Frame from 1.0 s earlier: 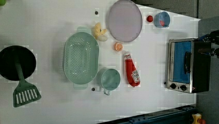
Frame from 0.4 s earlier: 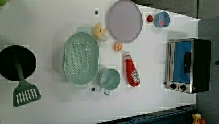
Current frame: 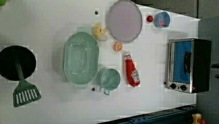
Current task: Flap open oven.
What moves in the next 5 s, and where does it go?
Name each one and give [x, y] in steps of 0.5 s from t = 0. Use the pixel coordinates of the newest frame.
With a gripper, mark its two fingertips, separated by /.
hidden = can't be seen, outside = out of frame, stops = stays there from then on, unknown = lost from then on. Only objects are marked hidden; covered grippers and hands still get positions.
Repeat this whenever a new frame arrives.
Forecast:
blue oven door with black handle: [181, 62] [181, 62] [181, 62] [181, 62] [181, 62] [181, 62] [181, 62] [181, 62] [177, 62] [170, 62] [163, 62]
robot gripper: [211, 66]/[215, 76] [202, 73]/[204, 76] [198, 69]/[201, 71] [196, 68]/[199, 70] [195, 68]/[198, 69] [190, 67]/[194, 68] [186, 66]/[190, 66] [184, 64]/[188, 65] [176, 63]/[179, 63] [163, 62]/[167, 62] [153, 62]/[157, 62]

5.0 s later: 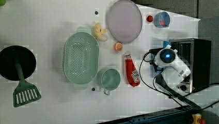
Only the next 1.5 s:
robot gripper: [153, 62]/[157, 62] [152, 59]/[156, 60] [153, 55]/[157, 56] [156, 51]/[159, 53]

